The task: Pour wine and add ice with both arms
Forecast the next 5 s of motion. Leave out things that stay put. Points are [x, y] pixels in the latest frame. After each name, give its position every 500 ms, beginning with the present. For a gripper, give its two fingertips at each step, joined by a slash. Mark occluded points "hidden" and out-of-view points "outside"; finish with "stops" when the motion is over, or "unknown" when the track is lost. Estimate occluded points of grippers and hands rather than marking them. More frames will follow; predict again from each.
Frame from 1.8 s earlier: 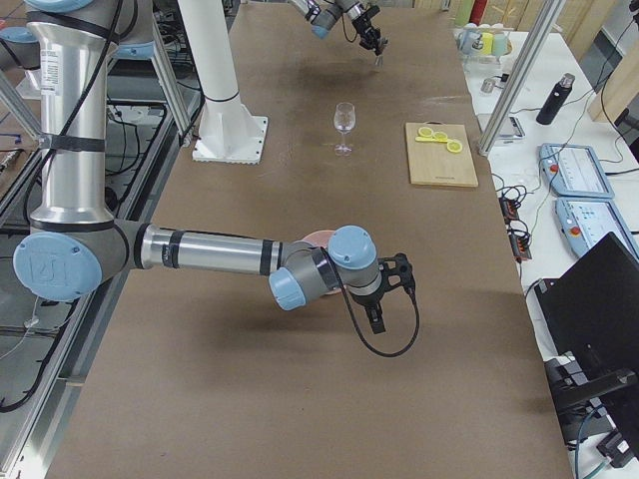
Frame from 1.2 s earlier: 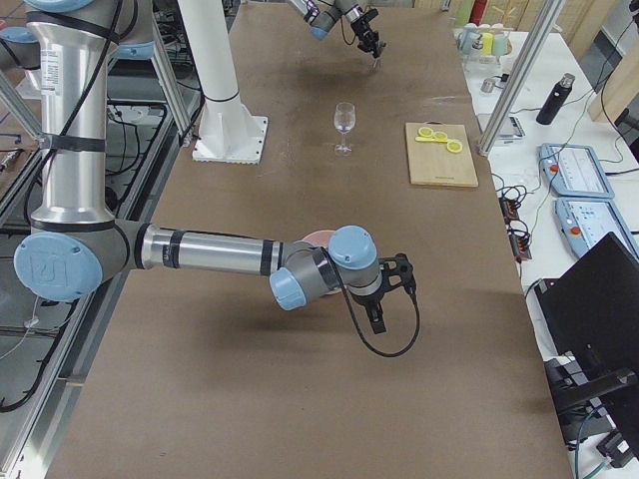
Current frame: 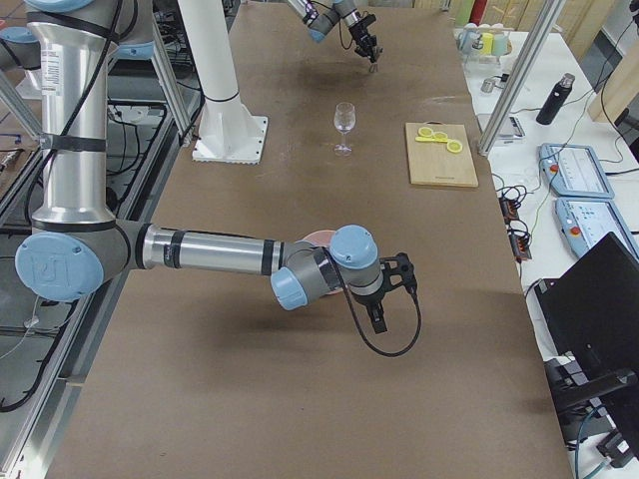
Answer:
robot's left gripper: [373, 66]/[371, 68] [373, 66]/[371, 68] [374, 66]/[370, 69] [374, 65]/[369, 70] [375, 63]/[364, 71] [370, 61]/[358, 69] [365, 47]/[353, 53] [368, 27]/[359, 31] [369, 19]/[364, 27] [368, 1]/[363, 11] outside/[363, 9]
robot's right gripper: [372, 293]/[381, 326] [373, 293]/[382, 325] [373, 292]/[383, 324] [375, 290]/[384, 322] [375, 290]/[385, 322] [376, 290]/[385, 322] [375, 290]/[385, 323] [375, 292]/[384, 324] [375, 292]/[384, 325] [375, 290]/[382, 323] [360, 265]/[361, 297]

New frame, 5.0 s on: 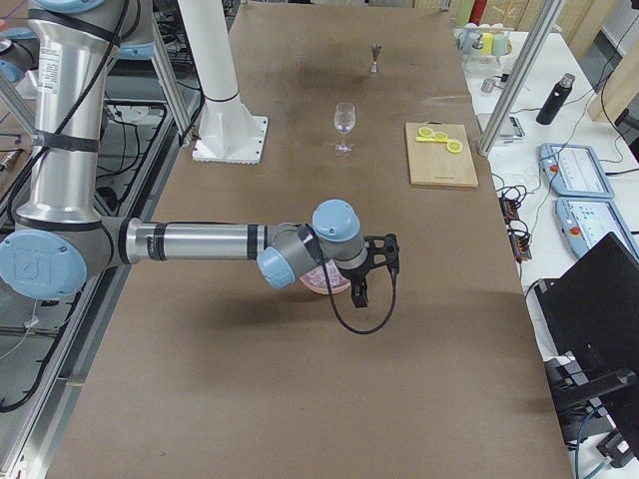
robot's right gripper: [363, 269]/[365, 301] [340, 240]/[337, 269] [339, 240]/[334, 265] [342, 246]/[338, 267] [338, 257]/[335, 270] [332, 255]/[330, 269] [329, 256]/[328, 263] [328, 259]/[328, 259] [329, 252]/[327, 263] [329, 253]/[326, 271] [328, 258]/[325, 273]

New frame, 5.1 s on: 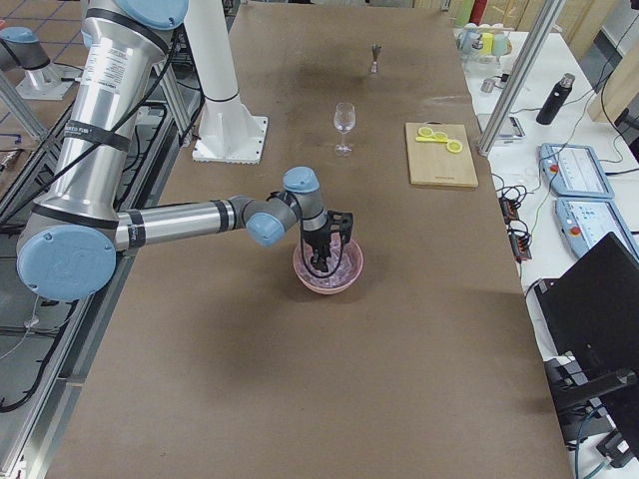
clear ice cube: [323, 271] [326, 264] [335, 246] [356, 208] [365, 159] [360, 137] [353, 119] [346, 102] [342, 98] [341, 103] [343, 114]
robot's right gripper: [328, 258]/[325, 273] [328, 261]/[327, 267] [333, 245]/[332, 252] [357, 201]/[357, 207] [366, 152]/[367, 157] [358, 119]/[358, 124] [350, 103]/[350, 107] [343, 98]/[343, 103] [340, 98]/[339, 102] stops

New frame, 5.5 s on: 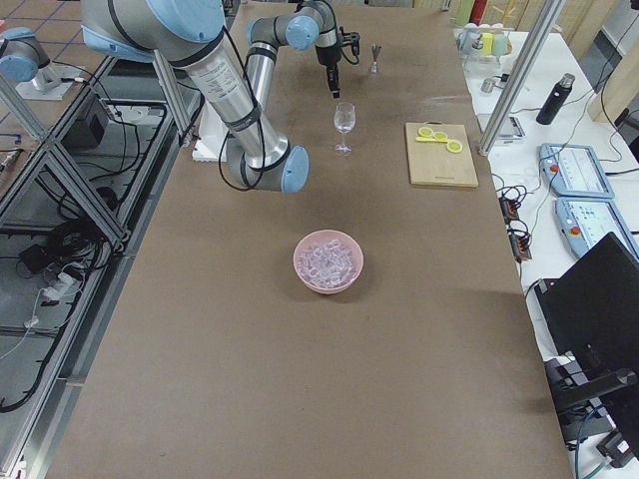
robot's right gripper: [336, 93]/[336, 100] [337, 93]/[337, 100] [347, 94]/[347, 110] [368, 127]/[371, 145] [372, 188]/[379, 210] [365, 279]/[372, 308] [364, 338]/[372, 371] [364, 319]/[370, 353] [358, 311]/[362, 344] [362, 301]/[366, 334] [364, 294]/[369, 327]

